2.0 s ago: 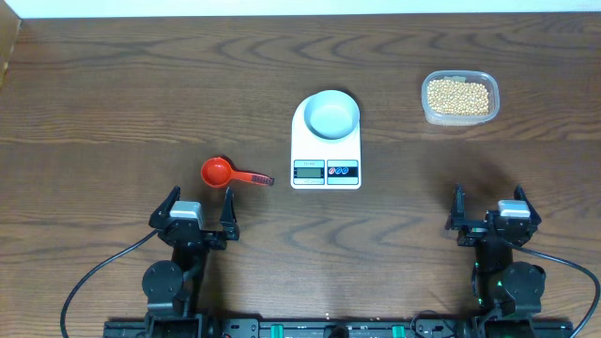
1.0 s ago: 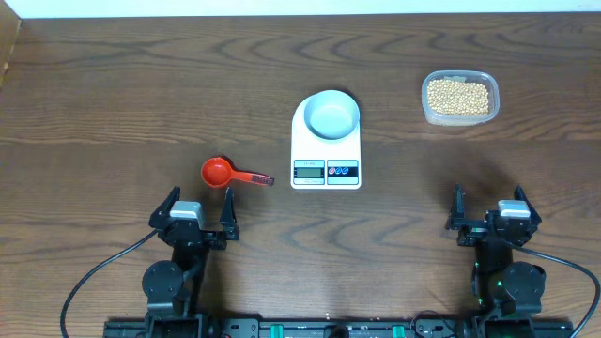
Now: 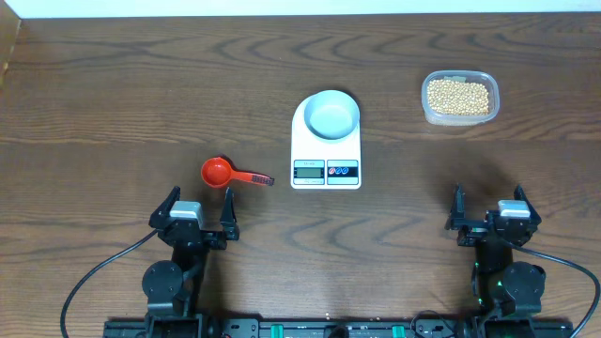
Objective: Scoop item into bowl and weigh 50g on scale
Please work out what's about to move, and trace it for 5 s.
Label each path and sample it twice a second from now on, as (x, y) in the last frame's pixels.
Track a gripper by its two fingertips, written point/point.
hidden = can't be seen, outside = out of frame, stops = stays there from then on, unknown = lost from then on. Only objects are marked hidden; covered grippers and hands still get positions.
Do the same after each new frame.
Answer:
robot's left gripper: (181, 189)/(230, 196) (181, 189)/(230, 196) (181, 189)/(230, 196) (181, 189)/(230, 196) (181, 189)/(230, 195) (178, 186)/(228, 193) (176, 175)/(226, 181) (176, 170)/(226, 176) (174, 167)/(225, 174) (167, 161)/(221, 168) (170, 163)/(222, 169)

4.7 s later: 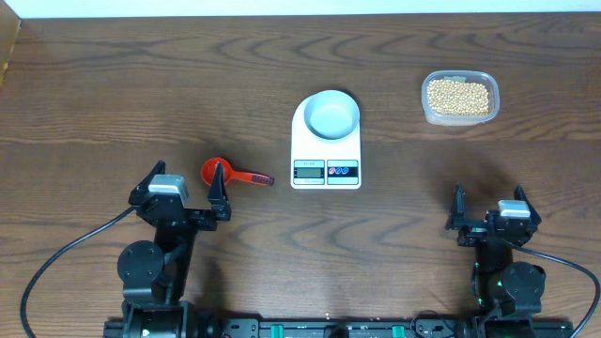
robot's left gripper: (168, 162)/(222, 169) (172, 162)/(223, 167) (171, 139)/(222, 141) (163, 139)/(210, 130) (182, 150)/(227, 143) (186, 152)/(229, 143) (188, 153)/(230, 143) (188, 153)/(229, 143) (175, 149)/(214, 130) (171, 143)/(208, 121) (175, 162)/(210, 137)

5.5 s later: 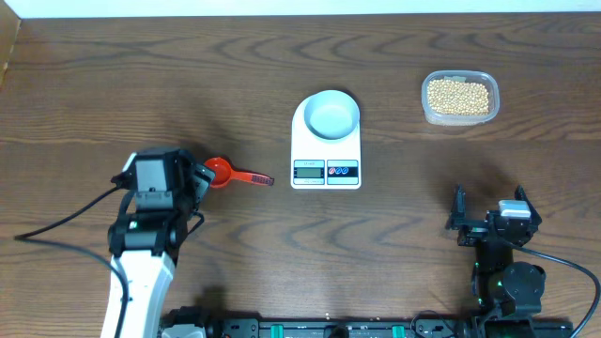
robot's left gripper: (178, 192)/(199, 159) (194, 192)/(206, 161) (202, 193)/(212, 165) (204, 193)/(212, 169) (204, 187)/(211, 166) (204, 187)/(211, 167) (202, 187)/(209, 167) (206, 185)/(211, 170) (208, 184)/(211, 175) (212, 176)/(212, 175) (214, 170)/(215, 169)

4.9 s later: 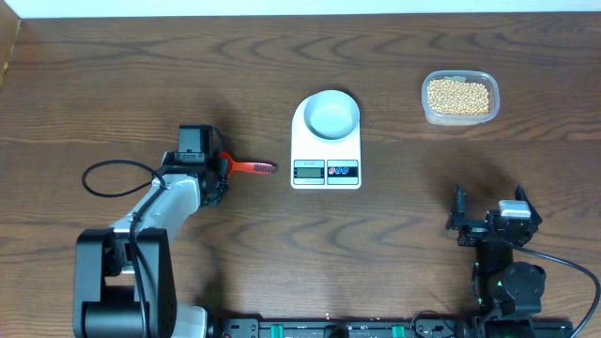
red measuring scoop: (232, 166) (228, 150) (217, 123) (208, 116) (209, 117) (216, 119) (223, 121) (252, 115) (289, 115) (309, 121) (329, 125)
robot's left gripper: (214, 172)/(215, 171) (210, 155)/(210, 154) (197, 129)/(198, 128) (191, 125)/(191, 124) (193, 126)/(193, 125) (198, 125)/(198, 124) (204, 126)/(205, 125) (241, 117)/(242, 116) (275, 114)/(275, 114) (291, 120)/(292, 120) (313, 123)/(314, 122)
robot's right gripper: (460, 186)/(515, 189) (460, 186)/(515, 189) (460, 186)/(515, 189) (460, 186)/(515, 189) (462, 179)/(515, 182) (455, 175)/(501, 177) (435, 159)/(473, 157) (399, 160)/(423, 135) (374, 155)/(390, 136) (349, 155)/(360, 139) (345, 151)/(353, 142)

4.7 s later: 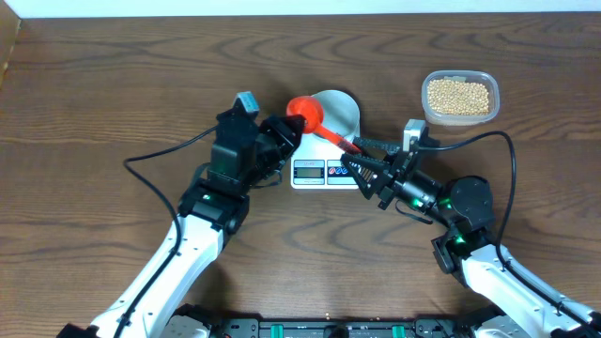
red measuring scoop: (317, 123) (336, 127) (337, 128) (339, 129) (360, 114) (390, 76) (406, 60) (411, 60) stops
robot's left gripper: (303, 120)/(304, 119) (322, 124)/(322, 123) (325, 127)/(326, 126) (325, 128)/(325, 127) (320, 132)/(329, 123) (312, 147)/(329, 131) (306, 159)/(308, 158) (308, 172)/(309, 172) (331, 169)/(332, 170) (332, 168)/(333, 169) (335, 168)/(336, 168)
robot's right gripper: (344, 155)/(354, 142) (346, 149)/(352, 142) (349, 145)/(351, 144) (351, 144)/(351, 144) (368, 128)/(368, 128) (397, 88)/(397, 88) (416, 80)/(416, 80) stops

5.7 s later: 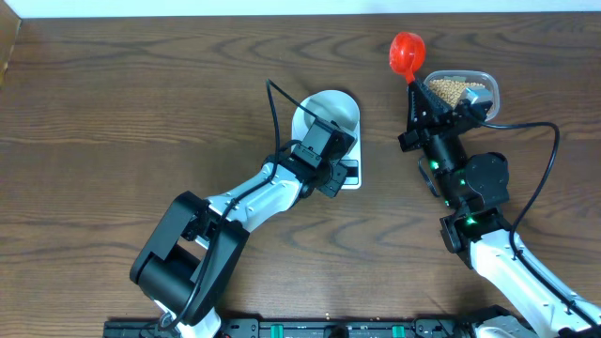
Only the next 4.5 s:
red measuring scoop: (409, 65) (409, 66) (410, 66) (419, 62) (444, 33) (441, 19) (441, 19) (440, 19) (437, 19) (434, 20)
robot's right gripper: (414, 84)/(414, 84) (414, 85)/(414, 85) (414, 85)/(414, 85) (423, 81)/(423, 81) (445, 50)/(445, 50) (443, 36)/(443, 36) (443, 36)/(443, 36) (443, 36)/(443, 36) (442, 36)/(442, 36) (437, 37)/(437, 37)

